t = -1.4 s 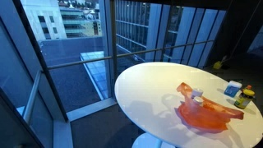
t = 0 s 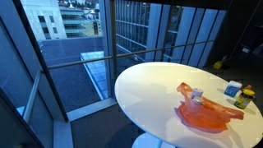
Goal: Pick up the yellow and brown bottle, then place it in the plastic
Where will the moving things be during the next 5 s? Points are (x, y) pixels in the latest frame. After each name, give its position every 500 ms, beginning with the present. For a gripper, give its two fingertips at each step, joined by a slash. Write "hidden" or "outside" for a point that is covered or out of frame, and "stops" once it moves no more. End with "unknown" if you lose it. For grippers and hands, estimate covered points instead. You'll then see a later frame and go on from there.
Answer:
yellow and brown bottle: (244, 99) (244, 99) (244, 99) (244, 99) (244, 99) (244, 99) (244, 99) (244, 99) (246, 99) (237, 92) (227, 87)
gripper: (261, 56)/(244, 59) outside/(250, 61) outside/(251, 63) outside/(252, 65) outside/(251, 71) outside/(243, 79) (261, 93)/(241, 90) outside/(243, 95) (255, 98)/(243, 96) (245, 92)/(234, 91) (235, 83)/(225, 83)

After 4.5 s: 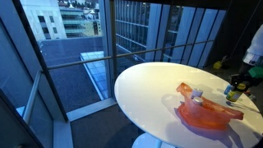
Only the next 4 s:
yellow and brown bottle: (236, 92) (226, 87) (217, 82) (216, 87) (217, 95) (218, 101) (216, 103) (214, 105) (213, 107)
gripper: (244, 91)/(233, 90) (235, 82)/(224, 82) (225, 79)/(215, 79) (222, 84)/(212, 84) (226, 91)/(216, 91) (226, 98)/(215, 98) (221, 99)/(212, 100) (221, 102)/(212, 103) (226, 97)/(210, 98)

